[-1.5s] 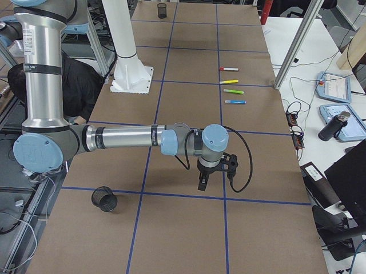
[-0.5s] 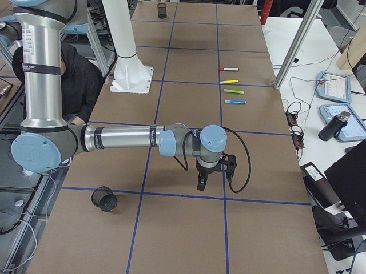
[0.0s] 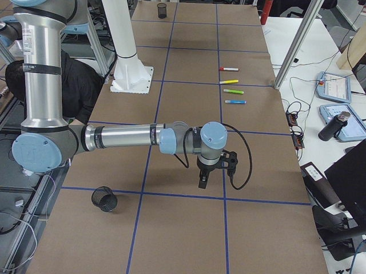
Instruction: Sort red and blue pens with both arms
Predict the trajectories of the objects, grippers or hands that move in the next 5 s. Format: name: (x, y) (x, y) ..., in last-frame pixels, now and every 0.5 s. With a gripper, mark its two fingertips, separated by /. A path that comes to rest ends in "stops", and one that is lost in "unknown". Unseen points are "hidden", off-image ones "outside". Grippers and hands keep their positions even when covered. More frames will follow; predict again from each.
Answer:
robot's left gripper: outside/(204, 5) outside/(204, 5) outside/(205, 5) outside/(205, 5) outside/(206, 5) (220, 2)/(219, 7) (225, 31)/(226, 38) (229, 55)/(231, 62) (225, 65)/(227, 72) (224, 69)/(225, 76) (223, 72)/(224, 76)
robot's right gripper: (205, 165)/(202, 184) (206, 165)/(203, 184) (207, 163)/(204, 182) (209, 159)/(207, 178) (210, 157)/(208, 176) (230, 141)/(231, 158) (242, 117)/(242, 131) (241, 102)/(239, 114) (237, 99)/(236, 111) stops

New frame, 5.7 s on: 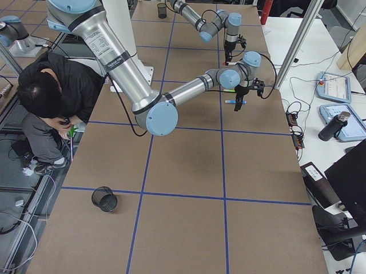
blue pen: (235, 102) (235, 102) (235, 102) (235, 102) (235, 102) (236, 102) (236, 102) (244, 106) (245, 117) (237, 141) (230, 166)
white pen with red cap: (233, 63) (235, 55) (236, 47) (237, 46) (236, 45) (236, 45) (236, 44) (233, 36) (232, 31) hidden hidden
robot's left gripper: (227, 68)/(227, 69) (230, 59)/(231, 60) (231, 52)/(231, 53) (231, 50)/(231, 52) (231, 50)/(231, 51) (231, 50)/(231, 51) (230, 49)/(230, 50) (228, 44)/(229, 45) (227, 27)/(227, 28) (226, 5)/(225, 6) outside
robot's right gripper: (237, 99)/(236, 111) (234, 96)/(234, 106) (232, 95)/(232, 105) (229, 97)/(230, 106) (228, 99)/(229, 105) (227, 100)/(228, 105) (228, 101)/(228, 103) (235, 98)/(235, 100) (240, 122)/(241, 124) (236, 150)/(238, 152) (218, 168)/(220, 171)

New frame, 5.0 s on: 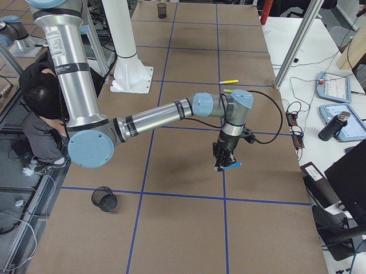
blue pen: (229, 167) (216, 171) (206, 174) (204, 173) (203, 173) (202, 172) (194, 178) (182, 185) (154, 191) (126, 197) (106, 192)
robot's left gripper: outside outside outside outside outside (157, 1)/(158, 2) (157, 2)/(161, 3) outside outside outside outside
robot's right gripper: (217, 169)/(219, 171) (197, 175)/(199, 178) (192, 175)/(193, 178) (190, 172)/(191, 175) (190, 172)/(191, 175) (190, 172)/(191, 175) (186, 175)/(187, 178) (170, 185)/(170, 188) (140, 195)/(140, 199) (115, 191)/(114, 195) (97, 183)/(95, 187)

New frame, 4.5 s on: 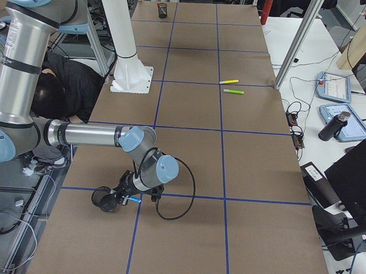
blue pen: (127, 197) (106, 192) (92, 190) (90, 192) (96, 195) (102, 199) stops
robot's left gripper: outside outside outside outside outside outside outside outside outside/(211, 4) stops
robot's right gripper: (115, 191)/(115, 195) (97, 183)/(96, 187) (83, 181)/(81, 185) (82, 183)/(80, 187) (80, 184)/(78, 188) (94, 182)/(86, 197) (142, 186)/(132, 206) (193, 172)/(189, 191) (212, 153)/(213, 171) (211, 158)/(210, 176) (212, 158)/(209, 177)

